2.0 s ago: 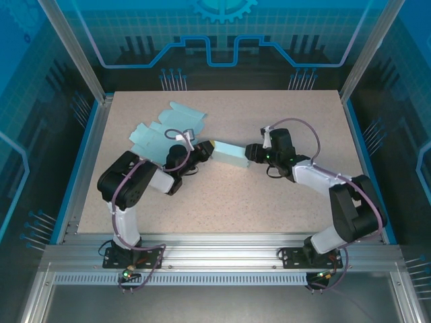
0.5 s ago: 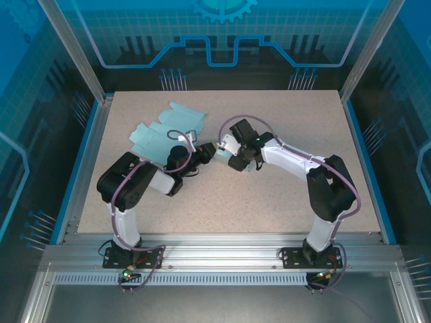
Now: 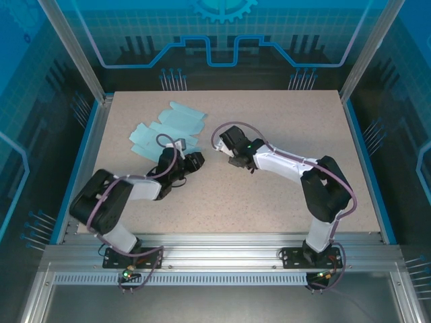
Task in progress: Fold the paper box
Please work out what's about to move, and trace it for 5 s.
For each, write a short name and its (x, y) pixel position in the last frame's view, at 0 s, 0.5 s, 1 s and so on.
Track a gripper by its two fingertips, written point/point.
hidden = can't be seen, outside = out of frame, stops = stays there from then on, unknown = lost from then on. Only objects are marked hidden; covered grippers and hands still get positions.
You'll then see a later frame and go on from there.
folded light blue paper box: (239, 151) (244, 150) (243, 150) (241, 150) (241, 149) (243, 146) stops
unfolded light blue box blank: (170, 137) (170, 137) (170, 137) (170, 137) (170, 137) (170, 137) (171, 136) (177, 130) (177, 130) (177, 130) (172, 131)
robot's left gripper: (198, 158)/(203, 156) (165, 152)/(177, 148) (153, 154)/(176, 148) (142, 150)/(165, 142) (128, 160)/(144, 145) (138, 163)/(147, 150) (138, 160)/(142, 153) (143, 132)/(144, 132) (144, 130)/(144, 130) (144, 131)/(144, 131) (142, 136)/(145, 132)
robot's right gripper: (239, 155)/(243, 147) (239, 164)/(247, 149) (228, 162)/(239, 155) (230, 181)/(236, 179) (236, 166)/(241, 166) (238, 159)/(246, 159) (243, 150)/(253, 150) (235, 148)/(252, 146) (196, 150)/(209, 151) (192, 150)/(203, 153) (191, 150)/(191, 150)

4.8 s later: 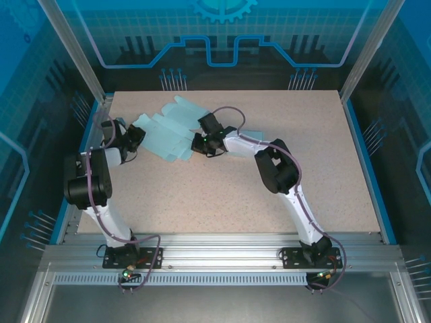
unfolded light blue box blank: (172, 129) (173, 135) (178, 130) (176, 132) (176, 131) (179, 135) (188, 146) (197, 156) (200, 166) (201, 166) (208, 168)
robot's left gripper: (143, 132)/(144, 132) (138, 142)/(146, 129) (144, 158)/(151, 141) (157, 162)/(160, 144) (160, 147)/(160, 144) (157, 124)/(157, 124) (164, 124)/(165, 124) (181, 146)/(181, 147) (185, 158)/(185, 158) (191, 151)/(191, 152) (206, 149)/(206, 150)
robot's right gripper: (193, 150)/(194, 150) (197, 150)/(197, 150) (198, 139)/(198, 140) (195, 141)/(195, 142) (198, 149)/(198, 149) (210, 151)/(219, 153) (230, 155)/(240, 154) (223, 161)/(231, 162) (232, 148)/(239, 150) (243, 137)/(254, 136) (239, 162)/(253, 142)

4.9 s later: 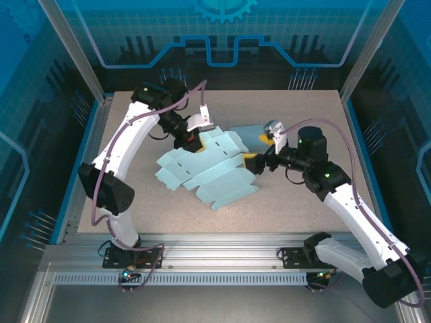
unfolded light blue box blank: (208, 168) (210, 168) (211, 167) (213, 162) (209, 160) (210, 164) (210, 165) (213, 164) (220, 163) (221, 167) (222, 171)
robot's left gripper: (204, 150)/(204, 150) (208, 149)/(208, 150) (208, 145)/(208, 148) (201, 132)/(204, 148) (186, 129)/(192, 141) (196, 131)/(198, 135) (197, 130)/(200, 136) (195, 135)/(197, 138) (201, 141)/(201, 142) (205, 146)/(205, 148) (208, 145)/(208, 146)
robot's right gripper: (243, 155)/(259, 138) (231, 155)/(240, 140) (232, 146)/(233, 146) (238, 142)/(238, 142) (234, 141)/(234, 140) (233, 145)/(233, 145) (232, 146)/(233, 145) (234, 144)/(234, 144) (243, 147)/(251, 144) (261, 149)/(274, 149) (257, 153)/(265, 154)

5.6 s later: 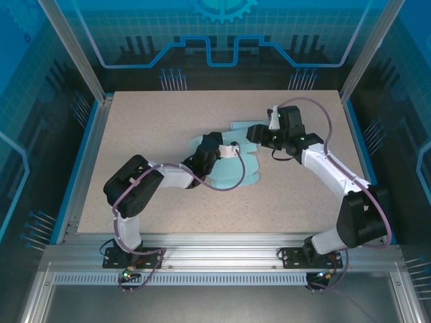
robot's right gripper: (248, 134)/(259, 137) (244, 132)/(255, 135) (239, 133)/(246, 136) (242, 137)/(249, 139) (259, 150)/(267, 153) (251, 147)/(260, 150) (250, 145)/(260, 148) (249, 144)/(259, 146) (246, 137)/(255, 140) (246, 140)/(251, 141) (241, 145)/(248, 147)

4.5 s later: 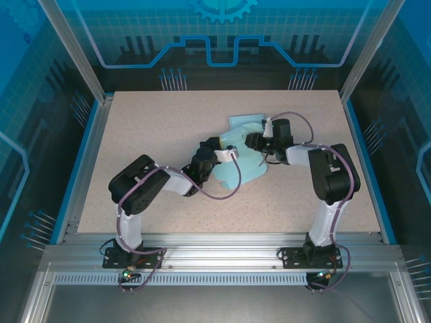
robot's right gripper: (246, 140)/(251, 141) (241, 145)/(248, 147) (247, 146)/(258, 148) (278, 134)/(284, 136) (267, 115)/(274, 121) (253, 118)/(260, 123) (252, 131)/(258, 134) (251, 130)/(257, 133) (251, 115)/(257, 117) (248, 125)/(252, 126) (248, 133)/(252, 133)

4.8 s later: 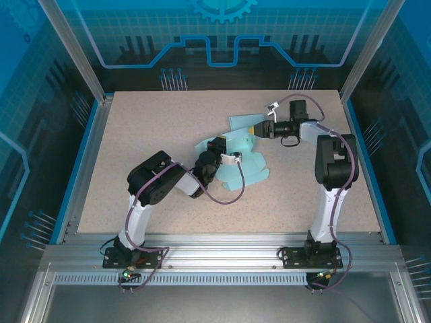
unfolded light blue box blank: (234, 157) (234, 157) (234, 157) (233, 156) (232, 155) (232, 155) (232, 157) (227, 161) (224, 164) (221, 167) (221, 167)
robot's left gripper: (223, 138)/(223, 138) (223, 137)/(223, 138) (222, 137)/(222, 137) (222, 136)/(222, 137) (221, 136)/(221, 136) (221, 136)/(221, 136) (222, 124)/(228, 141) (176, 109)/(203, 116) (173, 145)/(194, 140) (173, 154)/(193, 147) (175, 160)/(195, 153)
robot's right gripper: (248, 131)/(253, 131) (247, 135)/(251, 135) (246, 138)/(250, 138) (245, 137)/(249, 137) (243, 139)/(248, 138) (243, 139)/(247, 138) (244, 141)/(245, 141) (243, 145)/(245, 144) (237, 149)/(238, 149) stops

